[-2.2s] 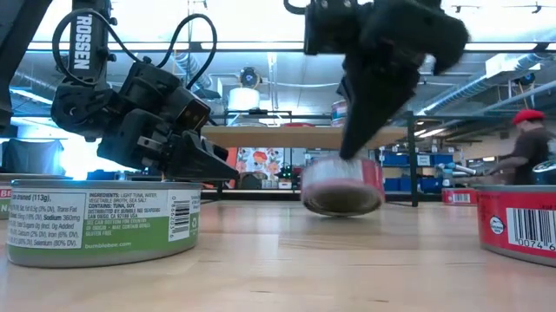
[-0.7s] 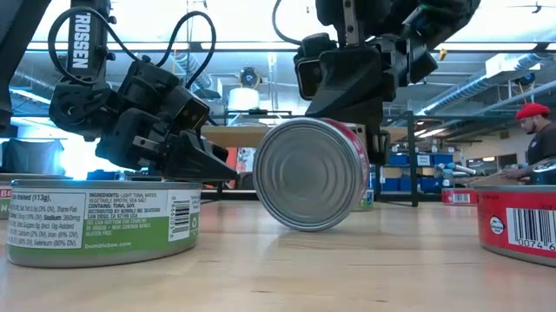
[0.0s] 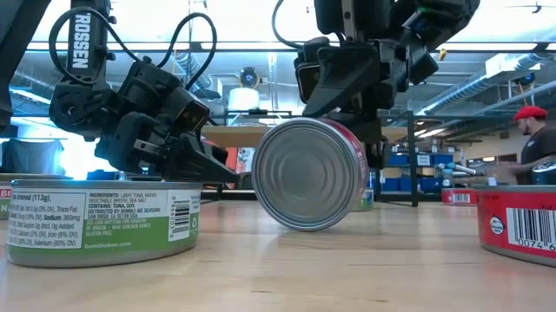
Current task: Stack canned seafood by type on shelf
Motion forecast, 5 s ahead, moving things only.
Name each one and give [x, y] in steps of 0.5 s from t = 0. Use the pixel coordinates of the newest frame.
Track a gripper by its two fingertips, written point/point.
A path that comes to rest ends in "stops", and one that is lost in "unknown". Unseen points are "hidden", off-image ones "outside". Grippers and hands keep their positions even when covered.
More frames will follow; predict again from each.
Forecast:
red seafood can: [310, 174] [307, 176] [307, 176] [308, 176] [309, 176] [311, 175] [313, 172] [307, 136] [301, 101] [297, 109] [303, 120]
robot's right gripper: [307, 118]/[313, 146] [292, 103]/[299, 144] [296, 83]/[301, 121] [323, 78]/[329, 111] [306, 110]/[320, 142] [320, 143]/[329, 155] [326, 138]/[322, 142] [304, 77]/[302, 65] [305, 99]/[303, 89] [302, 106]/[301, 97] [307, 120]/[305, 111]

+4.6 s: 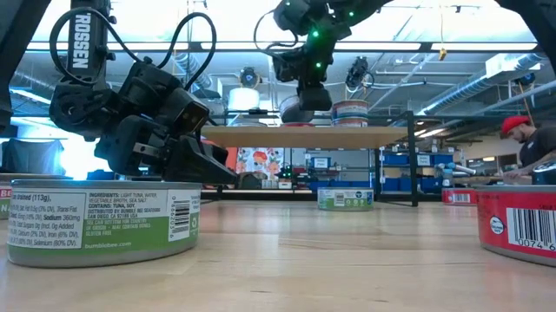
red seafood can: [297, 110] [305, 122] [304, 111] [308, 110] [311, 105] [313, 96] [316, 101] [314, 103] stops
red seafood can: [298, 130] [301, 130] [311, 128] [318, 125] [321, 121] [323, 120] [319, 120] [316, 120] stops
robot's right gripper: [302, 108]/[300, 99] [310, 124]/[307, 115] [303, 112]/[300, 103] [313, 104]/[312, 95] [318, 115]/[316, 105] [323, 89]/[322, 79] [326, 105]/[325, 95] [326, 112]/[323, 97] [323, 105]/[320, 86] [325, 111]/[322, 94] [327, 98]/[326, 83]

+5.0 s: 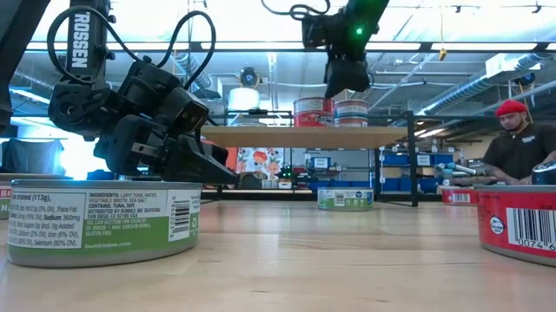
red seafood can: [313, 107] [312, 107] [302, 111] [302, 112] stops
red seafood can: [314, 121] [313, 121] [303, 124] stops
robot's left gripper: [231, 180]/[231, 180] [231, 181]/[231, 180] [231, 180]/[231, 180] [232, 180]/[231, 180] [232, 180]/[231, 180] [232, 180]/[231, 180] [232, 180]/[231, 180] [232, 180]/[231, 180] [222, 155]/[222, 155] [158, 181]/[150, 175] [161, 195]/[135, 175]
robot's right gripper: [327, 98]/[326, 83] [329, 117]/[329, 117] [316, 119]/[317, 119] [308, 115]/[308, 115] [301, 122]/[301, 122] [309, 121]/[309, 121] [302, 116]/[302, 116] [300, 97]/[300, 97] [300, 130]/[300, 130] [308, 136]/[308, 136] [308, 136]/[308, 136]

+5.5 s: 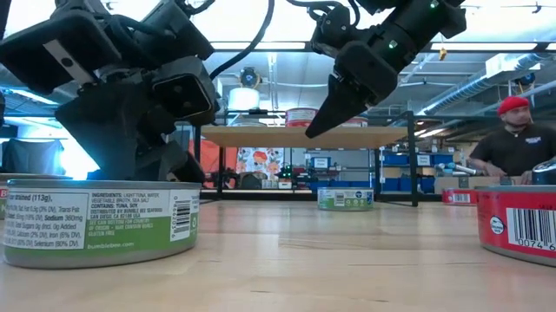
green tuna can: [102, 224] [116, 205] [130, 186] [144, 167] [153, 168] [157, 168] [165, 169] [175, 171] [182, 174] [177, 174] [172, 174]
robot's left gripper: [146, 205]/[120, 183] [145, 193]/[144, 191] [174, 195]/[174, 195] [178, 201]/[178, 201] [184, 203]/[184, 203] [190, 200]/[189, 200] [195, 201]/[195, 201] [198, 207]/[198, 207] [206, 202]/[206, 202] [212, 199]/[212, 199] [208, 167]/[208, 167]
robot's right gripper: [308, 135]/[308, 135] [307, 134]/[307, 134] [308, 134]/[308, 134] [307, 134]/[308, 134] [307, 134]/[308, 134] [307, 134]/[307, 134] [285, 98]/[285, 100] [273, 64]/[277, 81] [216, 108]/[232, 126] [200, 116]/[215, 133] [213, 106]/[224, 123]

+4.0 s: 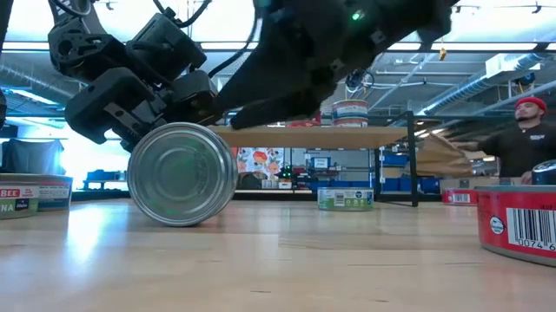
green tuna can: [182, 174] [177, 174] [172, 174] [167, 174] [175, 174] [185, 175] [200, 175] [211, 175] [215, 165] [221, 139] [227, 114]
robot's left gripper: [206, 202]/[206, 202] [212, 199]/[212, 199] [208, 167]/[208, 167] [167, 126]/[155, 117] [167, 147]/[141, 123] [181, 139]/[149, 106] [190, 158]/[167, 138] [201, 145]/[184, 130] [200, 162]/[180, 143] [200, 157]/[187, 146] [227, 100]/[222, 102]
robot's right gripper: [216, 108]/[232, 126] [200, 116]/[215, 133] [213, 106]/[224, 123] [252, 109]/[260, 120] [261, 121]/[269, 128] [262, 122]/[270, 129] [265, 125]/[272, 130] [272, 133]/[272, 133] [272, 138]/[272, 139] [268, 138]/[268, 138] [305, 165]/[305, 165]

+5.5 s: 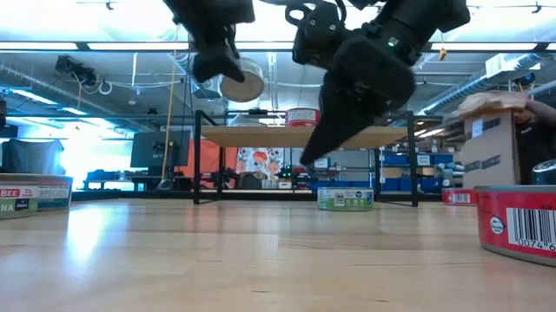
green tuna can: [242, 81] [248, 92] [258, 98] [255, 108] [252, 110] [248, 112] [247, 114] [248, 112] [248, 115] stops
robot's left gripper: [243, 70]/[243, 80] [250, 83]/[250, 92] [259, 90]/[260, 99] [258, 100]/[258, 110] [250, 107]/[249, 116] [250, 103]/[249, 120] [248, 105]/[247, 122] [250, 98]/[251, 114] [250, 105]/[250, 120] [252, 104]/[254, 118] [258, 88]/[260, 97]
robot's right gripper: [303, 162]/[303, 162] [277, 119]/[277, 120] [284, 107]/[284, 107] [283, 107]/[283, 107] [283, 108]/[283, 108] [281, 108]/[281, 108] [279, 108]/[279, 108] stops

